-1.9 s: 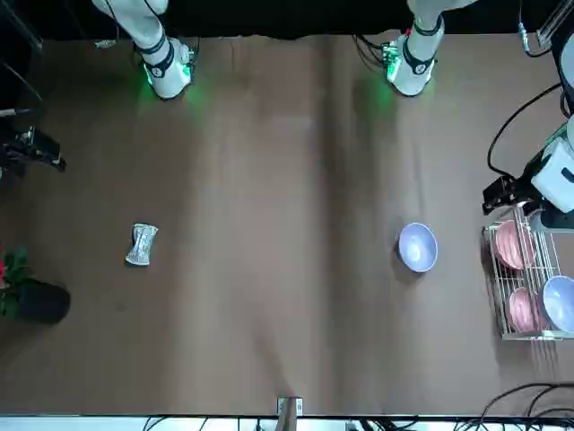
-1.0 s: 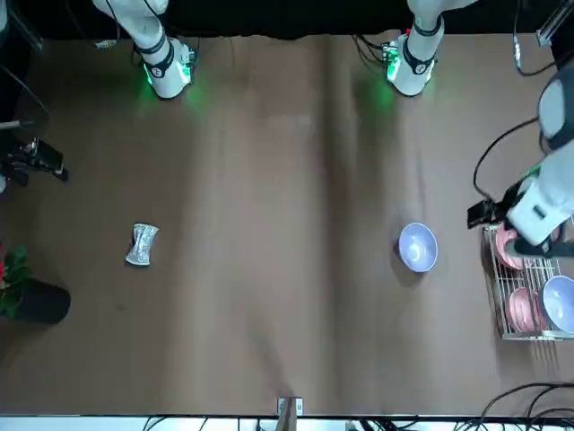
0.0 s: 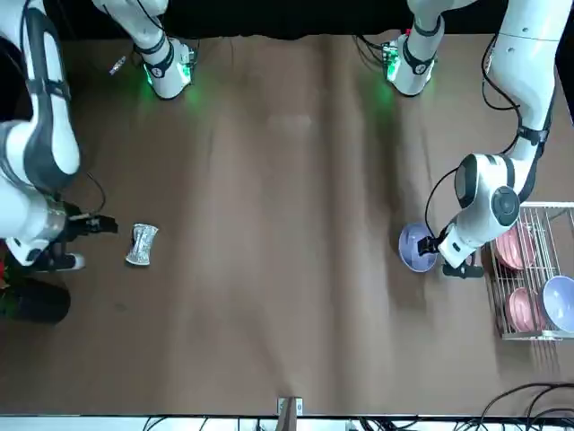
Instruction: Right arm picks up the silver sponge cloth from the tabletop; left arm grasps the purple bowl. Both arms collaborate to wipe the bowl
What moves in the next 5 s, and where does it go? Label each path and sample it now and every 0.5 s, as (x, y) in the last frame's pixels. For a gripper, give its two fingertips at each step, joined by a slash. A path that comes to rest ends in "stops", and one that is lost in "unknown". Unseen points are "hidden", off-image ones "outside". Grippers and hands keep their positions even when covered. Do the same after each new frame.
silver sponge cloth: (142, 244) (142, 244) (142, 244) (142, 244) (142, 244) (143, 243) (143, 241) (147, 231) (184, 220) (237, 218) (258, 222)
purple bowl: (418, 247) (418, 247) (418, 247) (411, 247) (390, 249) (358, 244) (303, 228) (274, 226) (266, 229) stops
left gripper: (117, 231)/(117, 224) (127, 236)/(127, 231) (137, 242)/(138, 237) (144, 245)/(145, 241) (144, 245)/(145, 241) (144, 244)/(145, 240) (143, 241)/(143, 237) (146, 233)/(146, 229) (184, 222)/(184, 218) (238, 218)/(238, 214) (259, 221)/(259, 218)
right gripper: (420, 254)/(418, 242) (423, 251)/(422, 242) (427, 249)/(425, 241) (423, 247)/(421, 240) (403, 246)/(402, 240) (371, 240)/(369, 235) (313, 224)/(311, 220) (282, 221)/(280, 218) (274, 224)/(273, 221) stops

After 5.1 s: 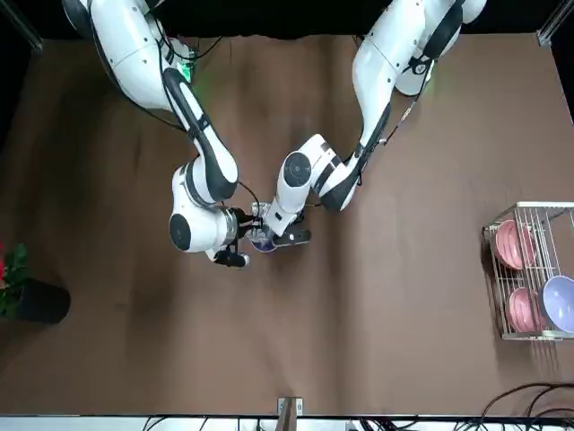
silver sponge cloth: (260, 223) (263, 225) (263, 228) (263, 231) (264, 234) (264, 224) (262, 222) (256, 219) (224, 215) (165, 219) (138, 222)
purple bowl: (265, 229) (265, 229) (265, 230) (265, 230) (265, 231) (265, 231) (265, 231) (266, 231) (275, 236) (318, 245) (371, 248)
left gripper: (261, 222)/(261, 218) (264, 226)/(264, 222) (263, 230)/(263, 226) (262, 234)/(262, 230) (261, 238)/(261, 234) (263, 224)/(263, 220) (262, 222)/(262, 218) (255, 221)/(255, 218) (223, 218)/(223, 215) (165, 221)/(164, 217) (137, 224)/(136, 220)
right gripper: (274, 224)/(272, 221) (274, 224)/(272, 221) (274, 225)/(272, 221) (274, 225)/(272, 221) (274, 225)/(272, 222) (274, 225)/(272, 222) (274, 225)/(272, 222) (274, 225)/(272, 222) (283, 230)/(281, 227) (325, 241)/(323, 237) (378, 246)/(376, 242)

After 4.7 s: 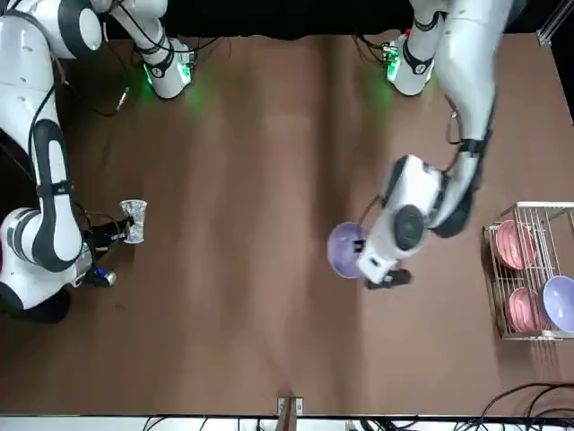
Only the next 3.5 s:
purple bowl: (350, 251) (389, 246) (407, 250) (417, 252) stops
left gripper: (133, 223)/(132, 219) (141, 224)/(140, 221) (130, 231)/(131, 223) (101, 229)/(104, 220) (50, 200)/(51, 194) (41, 174)/(41, 168) (45, 166)/(46, 160) (43, 164)/(44, 157)
right gripper: (356, 248)/(354, 243) (396, 245)/(395, 241) (416, 249)/(415, 244) (427, 252)/(426, 246) (428, 260)/(426, 250) (434, 238)/(431, 221) (443, 212)/(440, 192) (452, 205)/(450, 183)

